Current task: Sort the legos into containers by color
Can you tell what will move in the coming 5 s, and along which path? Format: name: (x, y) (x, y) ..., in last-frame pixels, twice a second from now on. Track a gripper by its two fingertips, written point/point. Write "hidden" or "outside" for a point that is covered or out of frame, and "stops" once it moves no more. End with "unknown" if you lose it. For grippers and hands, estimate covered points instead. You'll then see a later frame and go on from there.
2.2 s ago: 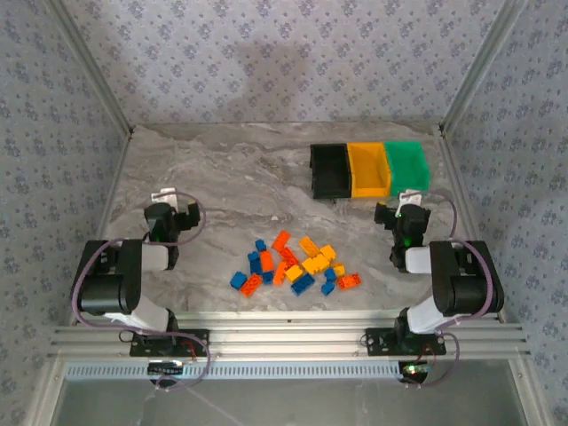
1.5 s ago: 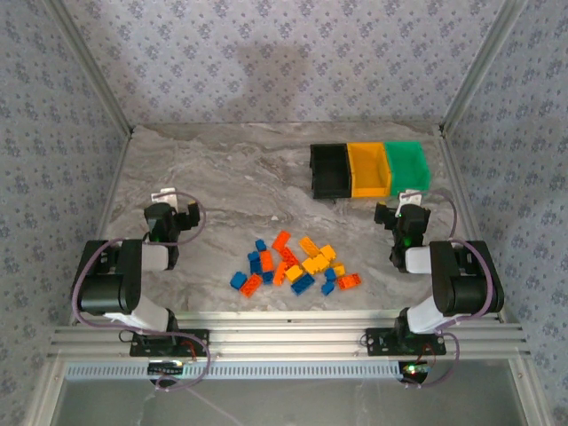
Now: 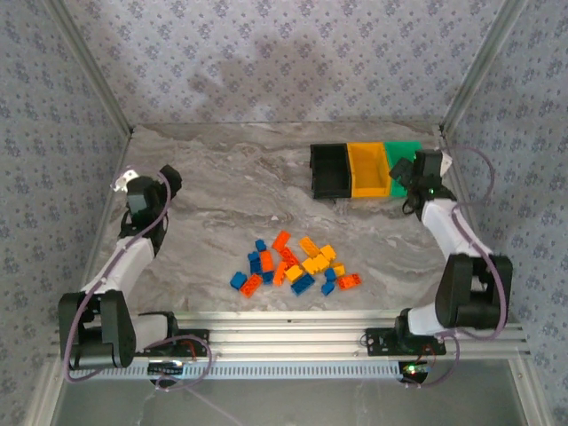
joined black, yellow and green bins: (369, 170) (369, 170) (367, 167) (338, 178) (309, 188) (286, 197) stops
robot's left gripper: (146, 192)/(167, 171) (175, 198)/(188, 176) (178, 204)/(191, 183) (191, 215)/(203, 194) (194, 227)/(206, 206) (194, 233)/(206, 212) (204, 231)/(220, 213) (213, 241)/(231, 225) (212, 245)/(230, 228) stops
robot's right gripper: (403, 168)/(429, 187) (384, 164)/(407, 175) (382, 168)/(390, 171) (340, 180)/(342, 180) (306, 195)/(309, 195) (300, 201)/(312, 201) (306, 211)/(330, 213) (320, 251)/(345, 252) (329, 250)/(347, 251) (327, 244)/(347, 247) (331, 248)/(350, 251)

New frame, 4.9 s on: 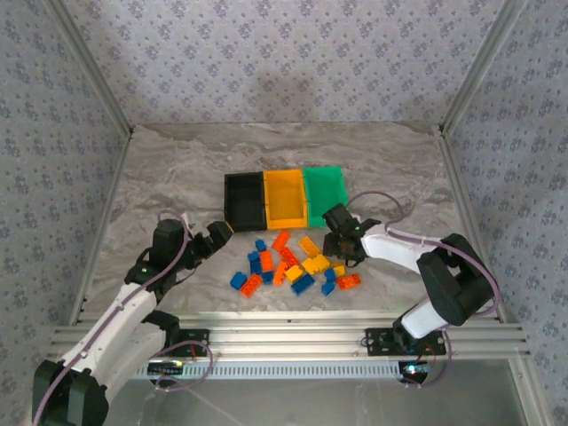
robot's left gripper: (211, 246)/(229, 230) (211, 248)/(229, 231) (210, 249)/(229, 233) (217, 232)/(236, 218) (222, 215)/(239, 205) (225, 203)/(241, 191) (207, 220)/(228, 205) (200, 249)/(218, 233) (200, 251)/(218, 235) stops
robot's right gripper: (331, 249)/(350, 252) (332, 243)/(346, 245) (329, 232)/(338, 232) (324, 196)/(334, 198) (314, 192)/(334, 195) (326, 223)/(346, 226) (336, 254)/(360, 258) (330, 278)/(350, 283) (322, 278)/(337, 286) (323, 281)/(335, 288) (329, 286)/(335, 290)

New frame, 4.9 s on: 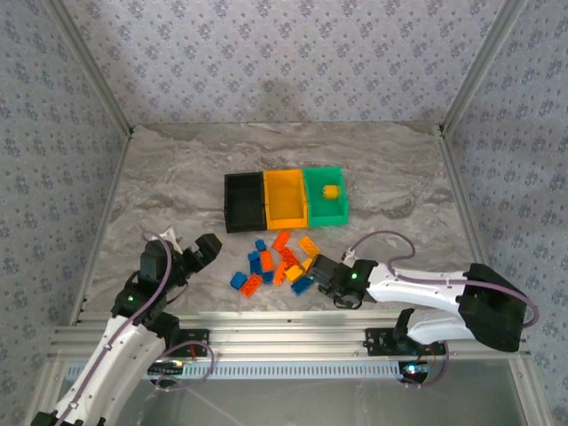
square blue brick: (238, 280) (238, 280) (238, 280) (238, 280) (238, 280) hidden hidden hidden hidden hidden (288, 206)
long orange brick: (251, 285) (251, 285) (251, 285) (251, 285) (251, 285) (251, 285) (252, 285) (255, 289) (258, 293) stops
robot's left gripper: (199, 255)/(218, 240) (200, 257)/(219, 241) (201, 257)/(221, 241) (203, 254)/(224, 240) (215, 266)/(238, 259) (221, 279)/(244, 279) (225, 275)/(246, 278) (227, 276)/(240, 277) (236, 260)/(245, 261) (280, 197)/(288, 197) (280, 191)/(298, 191)
robot's right gripper: (328, 285)/(335, 289) (331, 288)/(337, 291) (310, 244)/(316, 245) (285, 192)/(291, 192) (278, 189)/(296, 190) (293, 212)/(313, 214) (303, 223)/(322, 226) (305, 219)/(324, 222) (315, 221)/(334, 225) (336, 237)/(356, 244) (340, 242)/(360, 249)

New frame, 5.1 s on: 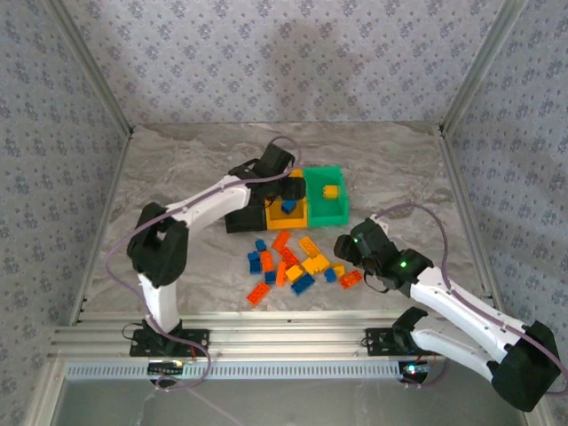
long orange brick: (351, 279) (351, 279) (351, 279) (351, 279) (353, 280) (358, 283) (321, 258) (256, 214) (245, 205) stops
robot's left gripper: (279, 190)/(300, 189) (256, 220)/(284, 221) (233, 242)/(261, 241) (225, 245)/(254, 244) (224, 248)/(253, 247) (224, 250)/(252, 249) (218, 254)/(246, 252) (213, 266)/(240, 262) (215, 270)/(243, 267) (241, 279)/(266, 286) (245, 291)/(263, 299)
robot's right gripper: (341, 244)/(361, 252) (348, 270)/(367, 281) (346, 275)/(364, 286) (348, 275)/(363, 285) (352, 273)/(369, 284) (355, 280)/(367, 287) (331, 247)/(339, 250) (239, 201)/(248, 200) (234, 196)/(251, 196) (265, 206)/(284, 208) (289, 210)/(308, 212)

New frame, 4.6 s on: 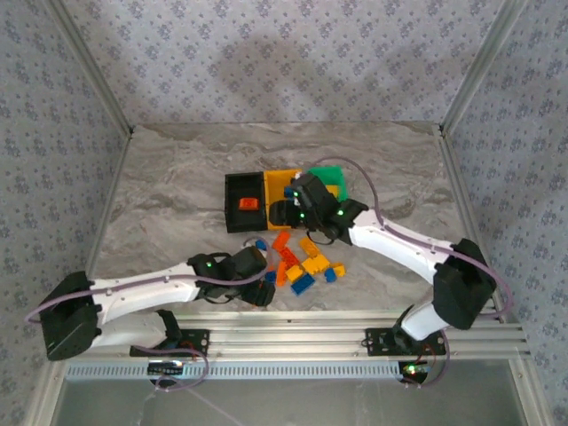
long orange brick: hidden hidden hidden (240, 221) hidden (253, 201) stops
long yellow brick: (309, 247) (309, 247) (309, 247) (309, 247) (309, 247) (309, 247) hidden hidden (313, 209) (314, 205) (316, 199)
robot's left gripper: (244, 284)/(268, 292) (247, 293)/(261, 300) (246, 281)/(255, 284) (241, 204)/(249, 203) (244, 196)/(261, 194) (246, 196)/(276, 194) (227, 238)/(255, 234) (222, 245)/(250, 239) (215, 253)/(243, 246) (212, 258)/(239, 250) (218, 260)/(242, 255)
robot's right gripper: (273, 213)/(292, 214) (292, 209)/(311, 212) (303, 211)/(322, 215) (313, 225)/(332, 230) (326, 239)/(345, 245) (323, 252)/(343, 255) (299, 247)/(319, 244) (309, 250)/(321, 248) (308, 225)/(318, 224) (321, 189)/(329, 191) (314, 182)/(332, 186)

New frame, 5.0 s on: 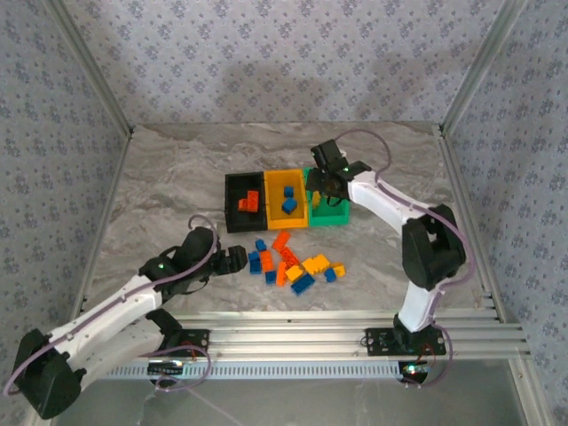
small blue brick: (260, 245) hidden hidden hidden hidden hidden hidden (283, 197) stops
robot's left gripper: (218, 260)/(242, 255) (240, 252)/(263, 252) (250, 244)/(265, 245) (254, 246)/(260, 246) (268, 218)/(275, 219) (283, 196)/(291, 196) (277, 192)/(303, 192) (252, 241)/(280, 243) (240, 248)/(268, 248) (236, 250)/(265, 249) (226, 252)/(254, 251)
robot's right gripper: (314, 182)/(332, 186) (321, 205)/(340, 209) (326, 203)/(345, 208) (329, 206)/(349, 211) (337, 217)/(356, 222) (343, 225)/(362, 231) (337, 239)/(357, 246) (323, 273)/(342, 275) (327, 277)/(341, 278) (325, 272)/(334, 273) (306, 248)/(313, 248)

